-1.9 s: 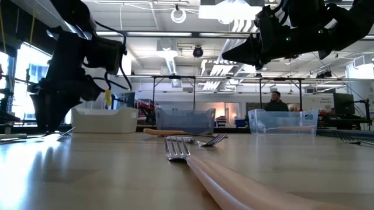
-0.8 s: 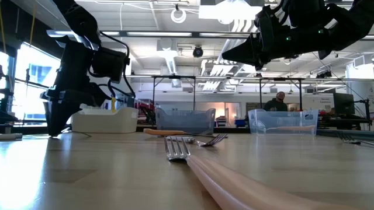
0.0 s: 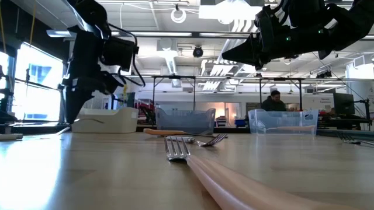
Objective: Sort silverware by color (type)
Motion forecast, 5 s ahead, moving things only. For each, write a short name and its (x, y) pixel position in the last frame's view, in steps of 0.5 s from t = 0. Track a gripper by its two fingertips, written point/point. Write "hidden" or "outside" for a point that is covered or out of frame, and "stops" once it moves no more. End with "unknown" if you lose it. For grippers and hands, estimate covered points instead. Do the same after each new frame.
thin dark metal fork: (71, 123) (89, 110) (89, 109) (89, 108) (112, 104) (150, 97) (175, 100) (182, 118) (183, 127) stops
robot's left gripper: (70, 122)/(70, 122) (89, 110)/(89, 110) (90, 109)/(90, 109) (89, 108)/(89, 108) (97, 109)/(97, 109) (162, 85)/(162, 85) (188, 94)/(188, 94) (187, 115)/(187, 115) (184, 123)/(184, 123) (183, 127)/(184, 127) (183, 121)/(185, 121)
robot's right gripper: (223, 57)/(223, 57) (223, 57)/(223, 57) (223, 57)/(223, 57) (223, 57)/(223, 57) (223, 57)/(223, 57) (232, 56)/(232, 56) stops

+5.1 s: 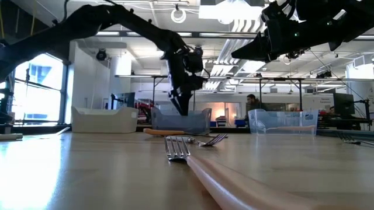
robot's left gripper: (184, 116)/(186, 116) (204, 96)/(205, 96) (228, 86)/(228, 86) (224, 57)/(225, 57) (187, 60)/(187, 59) (162, 73)/(162, 73) (153, 76)/(153, 76) (148, 78)/(148, 78) stops
robot's right gripper: (232, 56)/(232, 56) (235, 66)/(235, 66) (238, 59)/(238, 59) (248, 45)/(248, 45) (239, 64)/(239, 64) (236, 67)/(238, 72) (291, 77)/(305, 83) (353, 109)/outside (261, 110)/(278, 119) (202, 116)/(219, 124) (186, 138)/(197, 139)

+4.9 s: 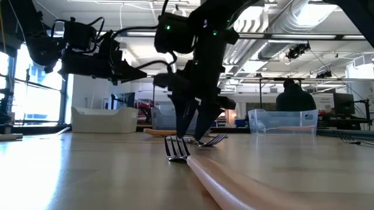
white-handled fork: (197, 141) (197, 141) (197, 141) (197, 141) (195, 140) (191, 140) (173, 138) (155, 137) (144, 136) (137, 135) (127, 128)
robot's left gripper: (148, 75)/(148, 75) (155, 78)/(155, 78) (169, 97)/(169, 97) (188, 119)/(178, 117) (197, 143)/(189, 145) (184, 148)/(183, 148) (163, 121)/(163, 121) (149, 113)/(146, 112) (149, 138)/(142, 139) (145, 141)/(144, 141) (139, 133)/(138, 133)
robot's right gripper: (185, 138)/(199, 140) (208, 115)/(213, 116) (228, 100)/(228, 100) (230, 76)/(230, 76) stops

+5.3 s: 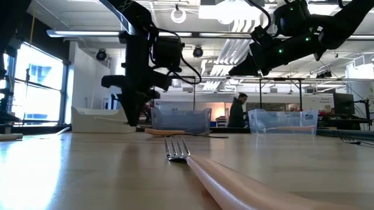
thin dark metal fork: (196, 135) (196, 135) (196, 135) (196, 135) (196, 135) (196, 135) (196, 135) (196, 135) (196, 135) (196, 135) (188, 135)
robot's left gripper: (133, 125)/(133, 125) (126, 90)/(126, 90) (120, 108)/(120, 108) (111, 124)/(111, 124) (112, 118)/(112, 119) (134, 83)/(134, 83) (164, 93)/(166, 92) (182, 120)/(186, 120) (182, 128)/(185, 128) (180, 136)/(183, 137) (186, 128)/(187, 128)
robot's right gripper: (229, 74)/(229, 74) (229, 74)/(229, 74) (229, 74)/(229, 74) (229, 74)/(229, 74) (229, 74)/(229, 74) (229, 71)/(229, 71) (241, 56)/(241, 56) stops

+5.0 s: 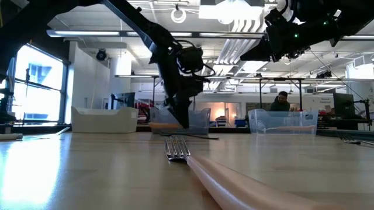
peach-handled fork: (180, 127) (197, 119) (212, 123) (224, 135) (228, 139) (228, 139) (227, 139) (223, 139) (223, 139) (223, 139) (232, 135)
white plastic bin: (105, 120) (105, 120) (105, 120) (105, 120) (105, 120) (105, 120) (105, 120) (103, 120) (94, 120) stops
robot's left gripper: (186, 128)/(187, 128) (202, 118)/(203, 117) (225, 121)/(227, 120) (231, 131)/(237, 128) (223, 119)/(226, 116) (196, 102)/(196, 102) (167, 102)/(167, 102) (163, 100)/(163, 100) (159, 98)/(159, 98) (160, 98)/(160, 98) (151, 87)/(151, 87)
robot's right gripper: (241, 59)/(241, 59) (241, 59)/(241, 59) (240, 56)/(240, 56) (242, 59)/(242, 59) (255, 87)/(255, 87) (254, 114)/(254, 114) (254, 137)/(254, 137) (235, 130)/(235, 130) (230, 115)/(233, 116) (221, 131)/(238, 135) (240, 140)/(247, 140)

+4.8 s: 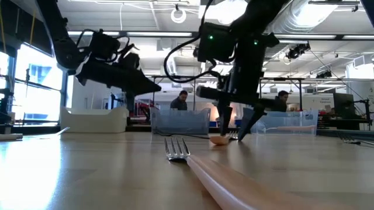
peach-handled fork: (223, 139) (245, 129) (267, 119) (274, 92) (280, 98) (284, 116) (285, 125) stops
white plastic bin: (94, 120) (94, 120) (94, 120) (95, 120) (96, 120) (96, 120) (96, 120) (96, 120) (101, 120) stops
robot's left gripper: (162, 89)/(162, 89) (123, 98)/(123, 98) (112, 120)/(112, 120) (121, 123)/(121, 123) (122, 120)/(122, 120) (122, 112)/(122, 112) (121, 112)/(121, 112) (116, 115)/(116, 115) (128, 120)/(128, 120) (130, 107)/(130, 107) (99, 101)/(99, 101)
robot's right gripper: (229, 140)/(242, 141) (246, 138)/(248, 138) (253, 127)/(254, 127) (259, 91)/(259, 91) (269, 102)/(269, 102) (270, 117)/(271, 117) (272, 124)/(272, 124) (272, 110)/(274, 109) (263, 93)/(264, 93) (258, 86)/(258, 86) (241, 82)/(241, 82)

